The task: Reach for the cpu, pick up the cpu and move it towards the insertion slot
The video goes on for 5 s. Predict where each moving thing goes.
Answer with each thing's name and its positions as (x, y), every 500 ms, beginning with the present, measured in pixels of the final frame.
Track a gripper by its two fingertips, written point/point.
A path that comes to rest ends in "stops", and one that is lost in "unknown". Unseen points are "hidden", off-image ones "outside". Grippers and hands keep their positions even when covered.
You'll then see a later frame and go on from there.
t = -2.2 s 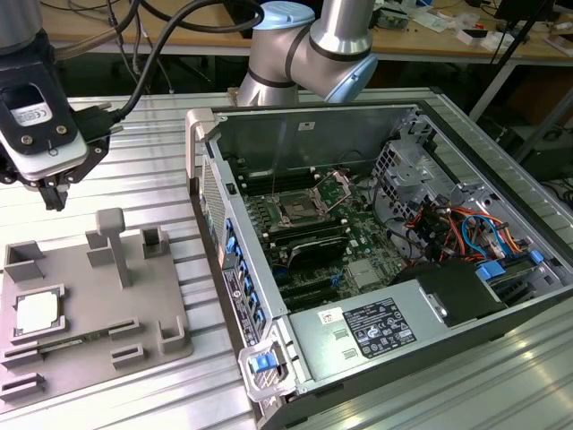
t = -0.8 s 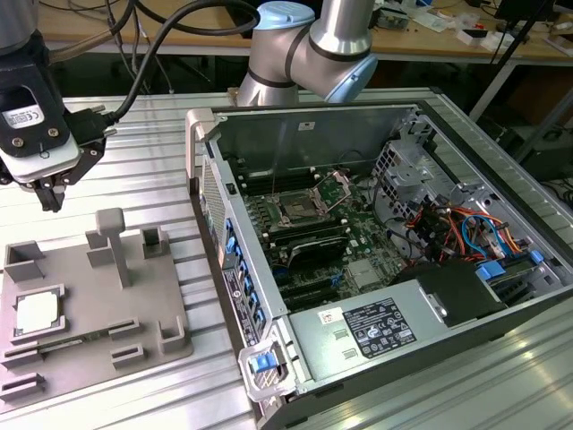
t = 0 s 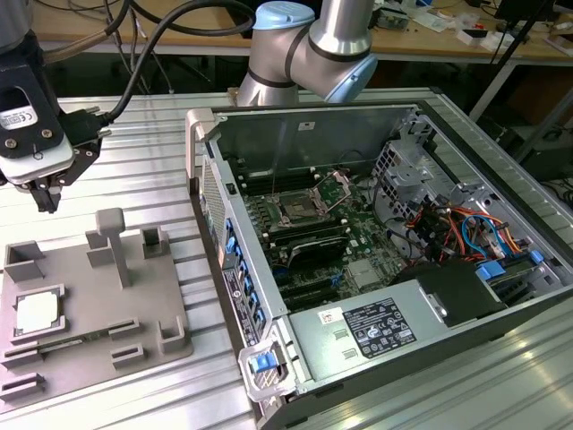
gripper: (54, 209)/(53, 209) (52, 209)/(51, 209) (50, 210)/(49, 210) (48, 210)/(47, 210) (46, 211)/(46, 211) (44, 211)/(44, 211) (42, 211)/(41, 211) (40, 212)/(39, 212) (38, 212)/(37, 212) stops

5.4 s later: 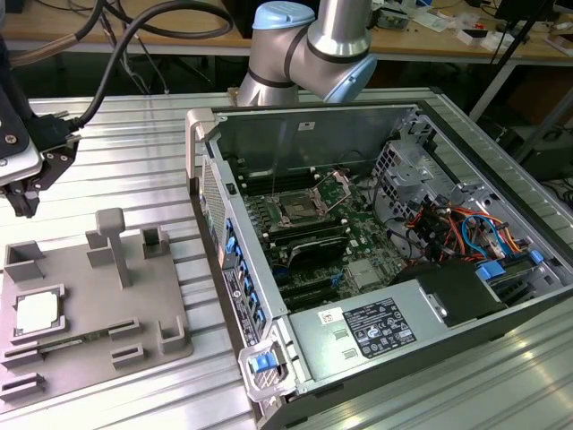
gripper: (32, 214)/(32, 214) (30, 214)/(30, 214) (28, 215)/(27, 215) (27, 215)/(26, 215) (26, 215)/(26, 215) (26, 215)/(25, 215) (22, 216)/(22, 216) (14, 220)/(13, 220) (10, 225)/(10, 225) (11, 227)/(10, 227) (21, 226)/outside

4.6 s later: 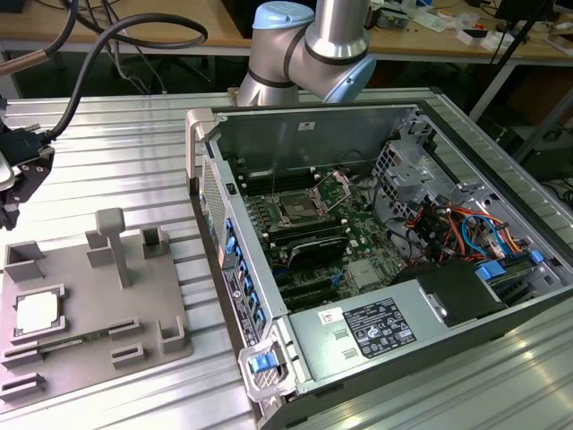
gripper: (11, 227)/(10, 227) (24, 227)/outside (45, 230)/outside (52, 236)/outside (52, 243)/outside (53, 251)/outside (52, 259)/outside (54, 267)/outside (58, 278)/outside (61, 285)/outside (61, 291)/(0, 309)

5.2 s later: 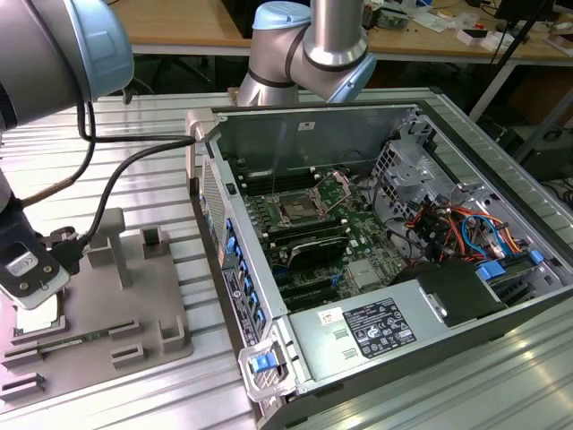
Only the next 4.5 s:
gripper: (61, 293)/(3, 310) (63, 298)/(6, 315) (65, 302)/(9, 317) (68, 304)/(9, 320) (70, 306)/(9, 323) (67, 307)/(13, 322) stops

